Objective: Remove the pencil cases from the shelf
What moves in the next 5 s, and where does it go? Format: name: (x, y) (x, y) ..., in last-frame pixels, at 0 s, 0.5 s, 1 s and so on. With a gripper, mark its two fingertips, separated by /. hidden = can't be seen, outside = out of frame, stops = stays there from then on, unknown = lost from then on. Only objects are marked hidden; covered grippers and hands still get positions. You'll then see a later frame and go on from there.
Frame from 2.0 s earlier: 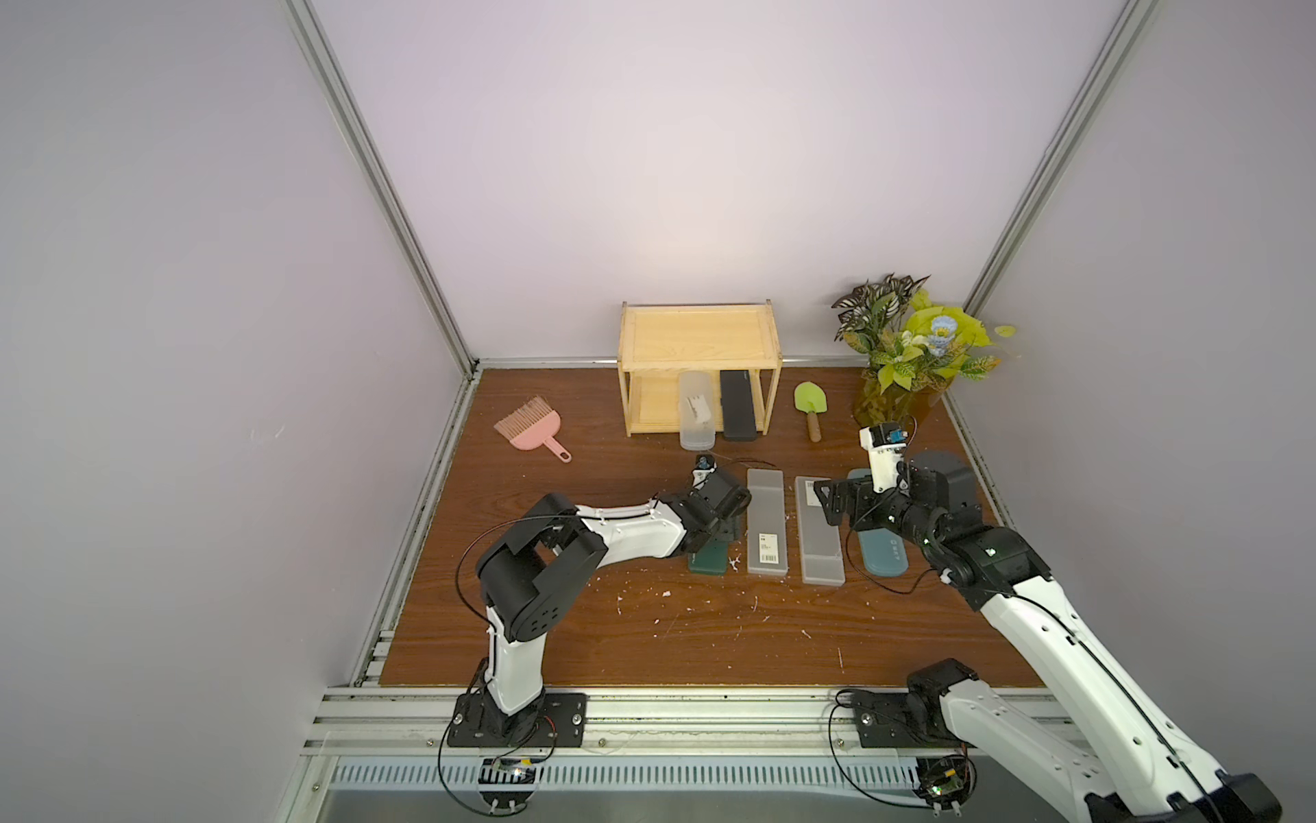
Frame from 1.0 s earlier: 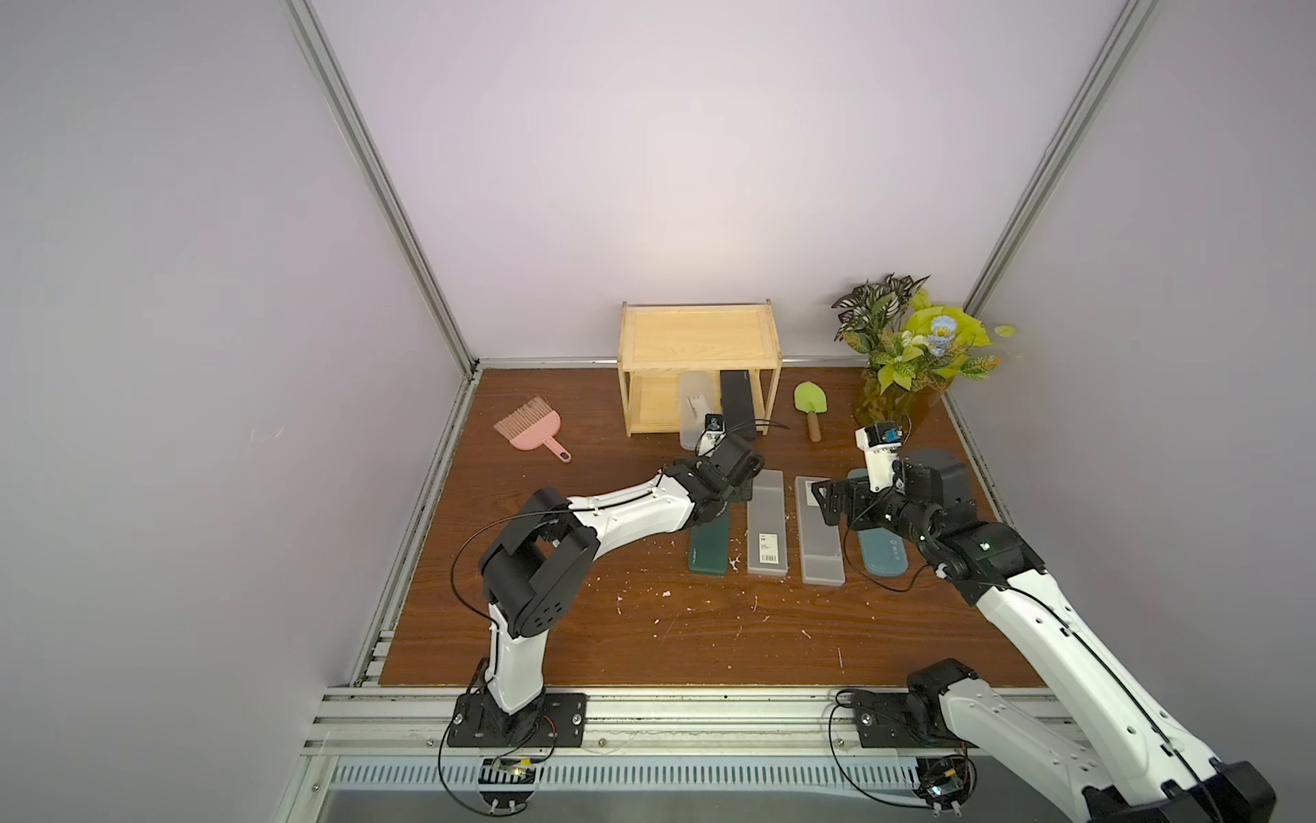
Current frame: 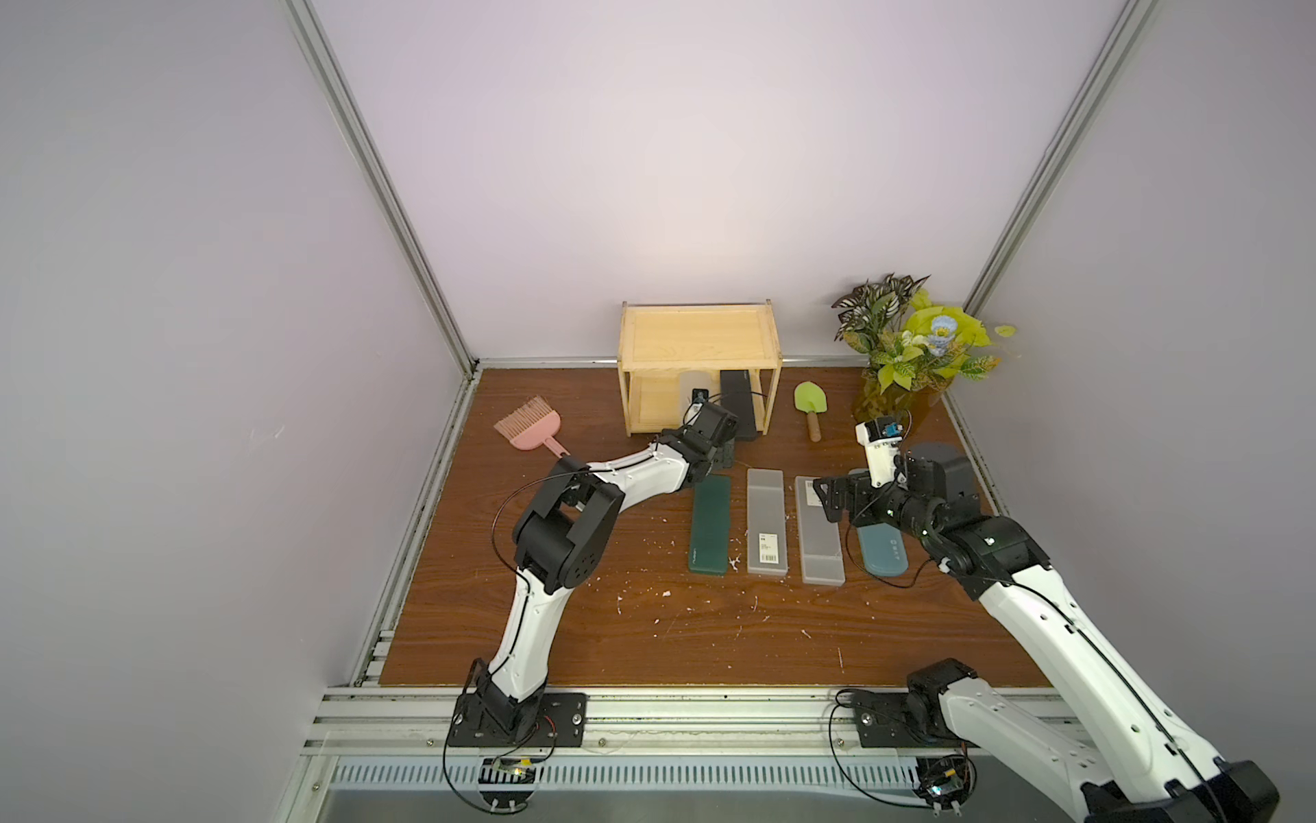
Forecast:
translucent rounded pencil case: (697, 409) (697, 409) (697, 409) (696, 410) (689, 418) (676, 436) (664, 466) (643, 516) (640, 528) stops
robot's left gripper: (677, 441)/(721, 442) (675, 439)/(718, 440) (672, 437)/(711, 437) (678, 437)/(707, 438) (673, 443)/(702, 444) (653, 460)/(684, 461) (642, 493)/(675, 494) (622, 554)/(656, 554) (626, 564)/(660, 562) (624, 564)/(668, 561) (629, 517)/(677, 515)

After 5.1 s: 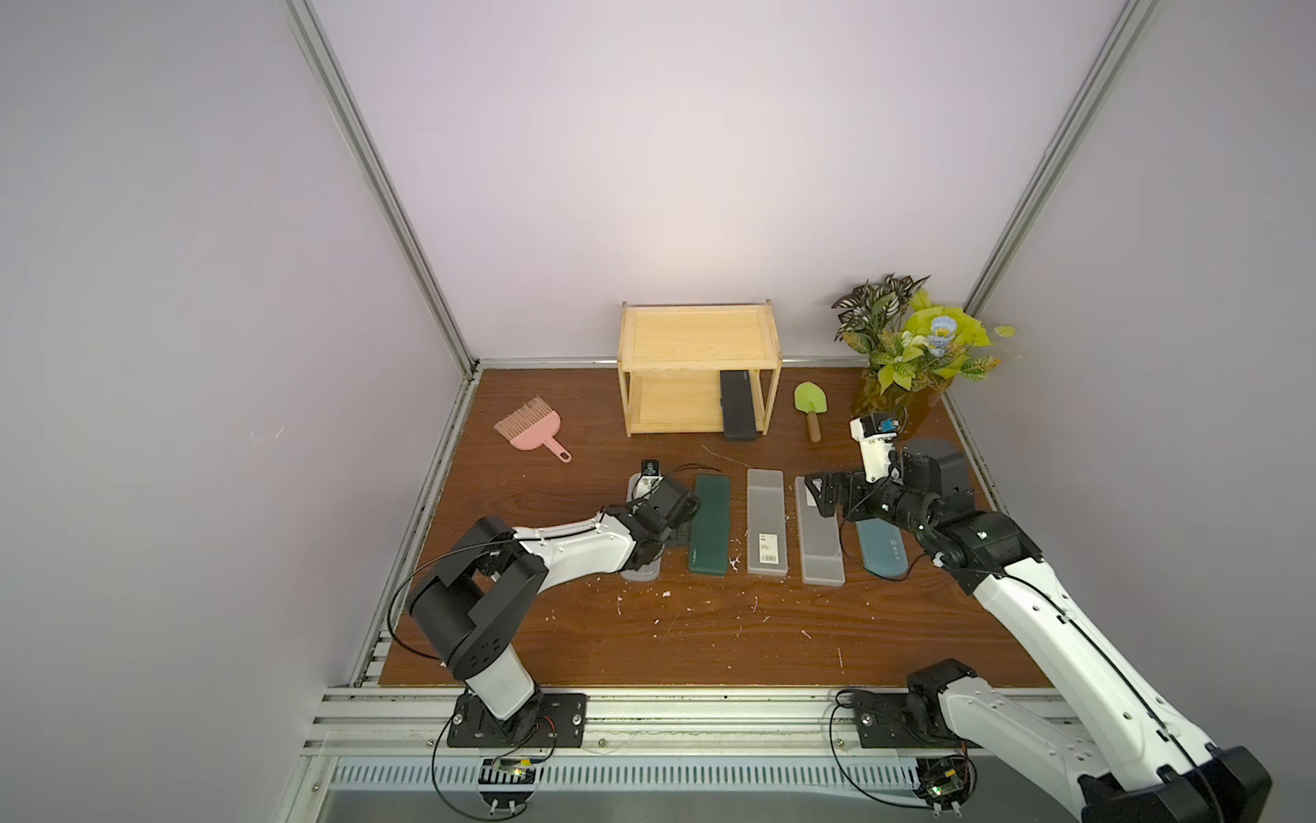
robot's left gripper: (628, 518)/(675, 517) (624, 520)/(670, 518) (634, 521)/(672, 520) (642, 509)/(681, 508) (637, 506)/(684, 505) (674, 449)/(720, 448) (720, 435)/(765, 436) (727, 427)/(771, 429) (725, 426)/(768, 427) (726, 428)/(754, 428) (722, 431)/(748, 432)
robot's right gripper: (807, 477)/(853, 471) (808, 478)/(853, 471) (808, 478)/(854, 472) (808, 479)/(854, 473) (807, 479)/(853, 473) (808, 478)/(854, 472) (831, 469)/(883, 463) stops

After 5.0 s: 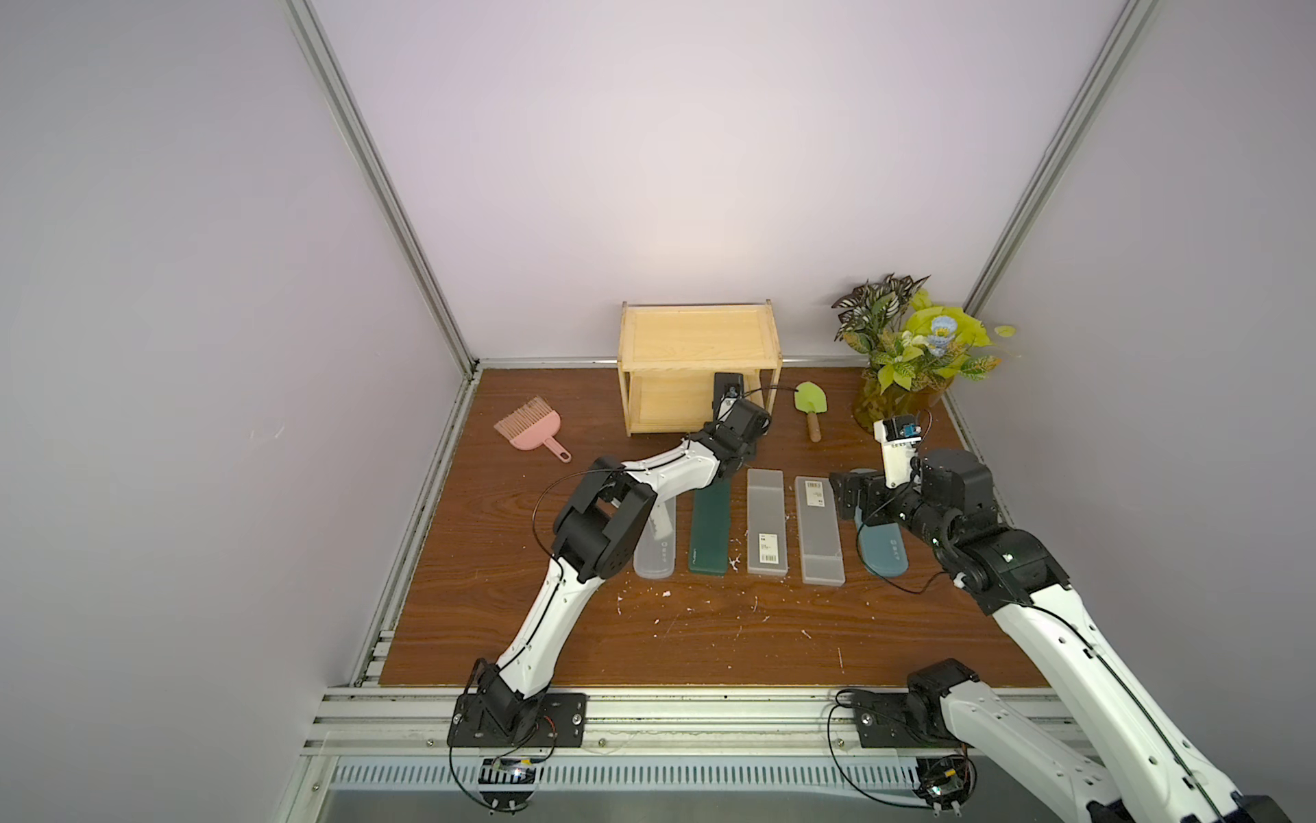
black pencil case: (730, 409) (695, 422) (672, 430) (650, 445) (617, 485) (586, 530) stops
robot's left gripper: (720, 432)/(747, 433) (681, 450)/(708, 450) (664, 453)/(691, 452) (642, 455)/(672, 454) (604, 498)/(636, 494) (575, 559)/(606, 551) (568, 575)/(607, 564) (548, 530)/(595, 510) (564, 517)/(610, 503) (564, 532)/(610, 520) (571, 537)/(602, 529)

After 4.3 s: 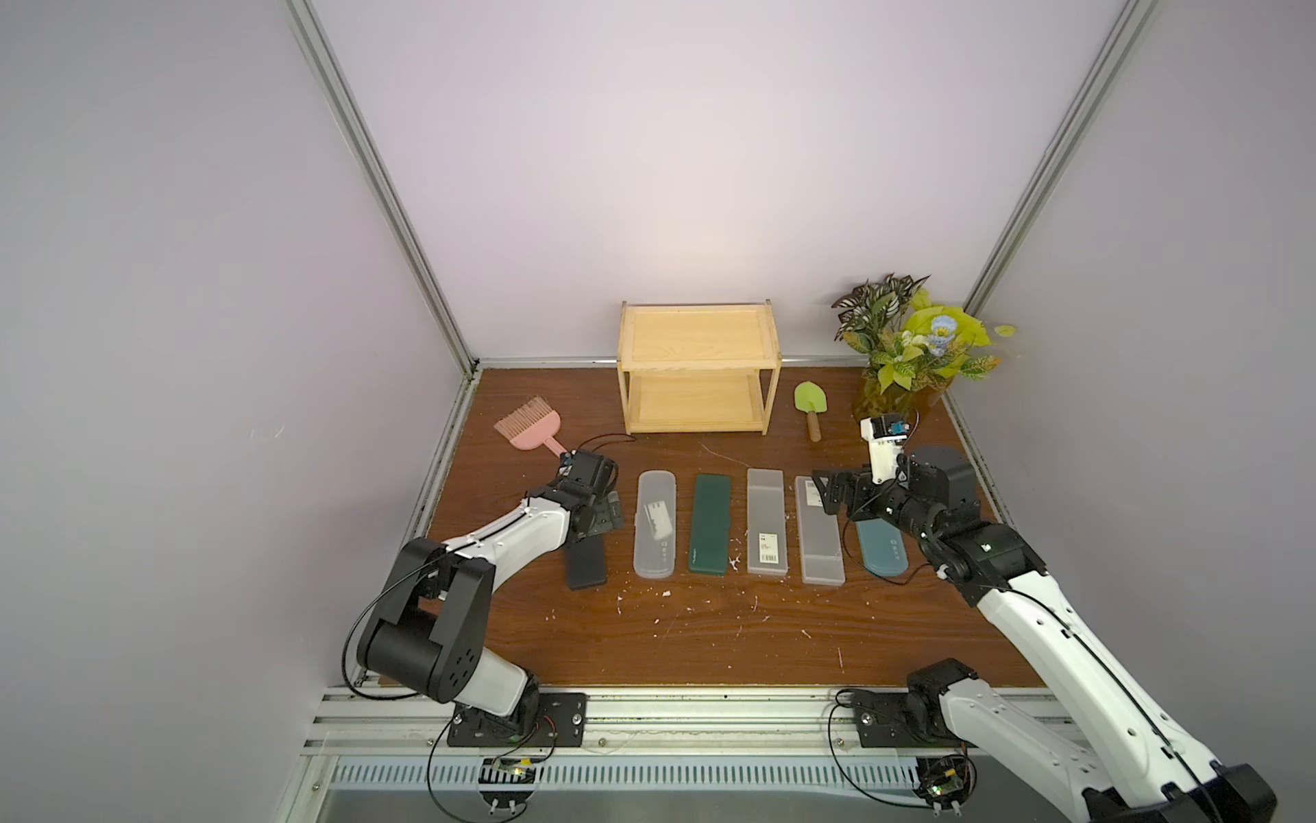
robot's left gripper: (562, 525)/(609, 512) (570, 538)/(603, 529) (572, 533)/(603, 527) (581, 521)/(612, 520) (581, 519)/(621, 518) (576, 494)/(623, 492) (513, 460)/(565, 450) (500, 482)/(549, 470) stops
robot's right gripper: (815, 473)/(862, 467) (815, 473)/(862, 467) (815, 473)/(862, 467) (815, 473)/(862, 467) (815, 474)/(862, 468) (816, 473)/(864, 468) (819, 450)/(870, 443) (833, 454)/(885, 447) (846, 465)/(897, 461) (843, 493)/(892, 488) (846, 478)/(896, 474)

